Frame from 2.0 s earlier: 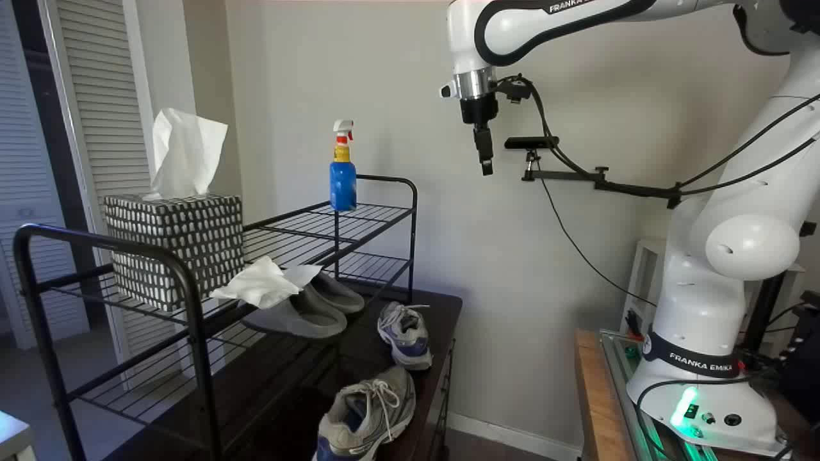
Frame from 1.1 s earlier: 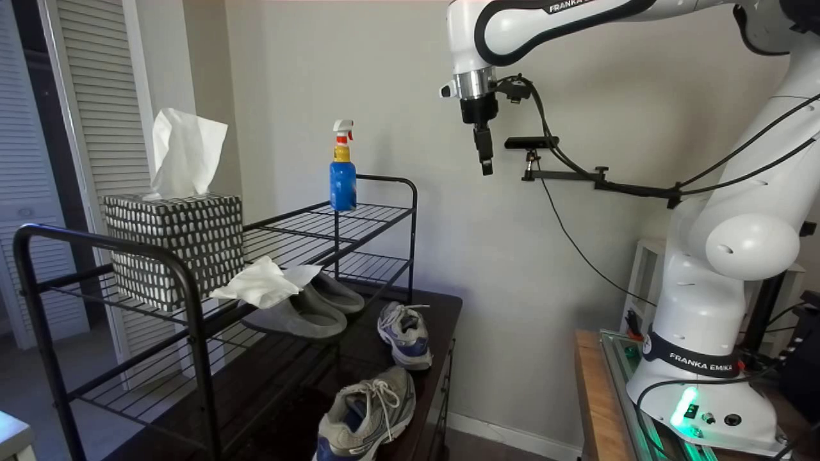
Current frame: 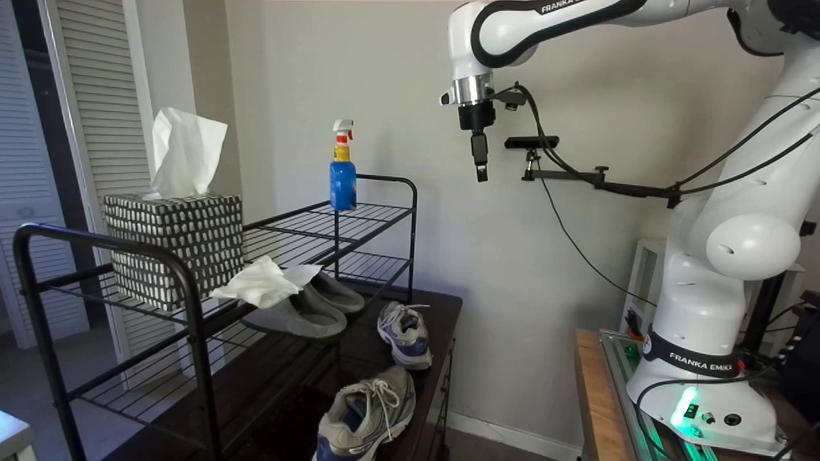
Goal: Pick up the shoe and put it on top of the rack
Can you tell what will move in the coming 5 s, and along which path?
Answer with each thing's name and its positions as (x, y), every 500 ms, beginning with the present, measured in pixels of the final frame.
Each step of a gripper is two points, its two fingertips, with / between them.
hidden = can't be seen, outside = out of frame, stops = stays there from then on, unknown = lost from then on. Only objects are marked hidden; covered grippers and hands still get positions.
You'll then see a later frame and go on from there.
gripper: (482, 173)/(482, 181) (461, 223)/(451, 224) (453, 238)/(440, 237) (447, 260)/(426, 252) (436, 283)/(412, 269) (444, 307)/(418, 296) (448, 321)/(422, 314) (444, 325)/(418, 318) (441, 331)/(415, 325) (445, 337)/(418, 334) (434, 340)/(415, 338)

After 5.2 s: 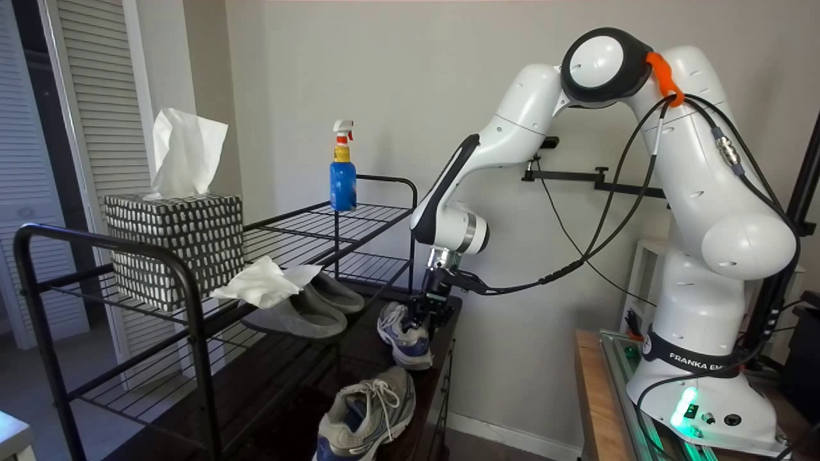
grey and blue sneaker: (405, 336) (404, 334) (422, 321) (442, 306) (459, 290) (460, 262) (461, 234) (457, 216) (454, 211) (449, 204) (435, 189)
gripper: (429, 341)/(416, 339) (425, 339)/(421, 339) (446, 333)/(441, 333) (471, 321)/(466, 320) (481, 294)/(477, 294) (479, 259)/(475, 259) (487, 234)/(482, 234) (481, 217)/(477, 217) (478, 213)/(474, 213) (477, 212)/(473, 212) (465, 191)/(462, 191)

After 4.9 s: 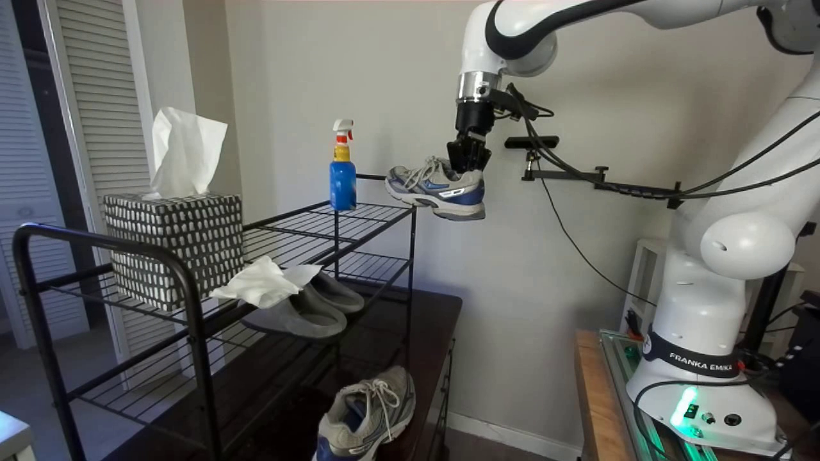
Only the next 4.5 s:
grey and blue sneaker: (439, 190) (408, 188) (376, 186) (344, 185) (321, 197) (302, 207) (295, 217) (290, 227) stops
gripper: (467, 193)/(463, 193) (440, 181)/(437, 182) (401, 177)/(398, 178) (378, 183)/(375, 184) (354, 195)/(351, 196) (336, 201)/(331, 202) (326, 210)/(321, 211) (320, 220)/(316, 221) (322, 206)/(305, 210) (339, 156)/(316, 158)

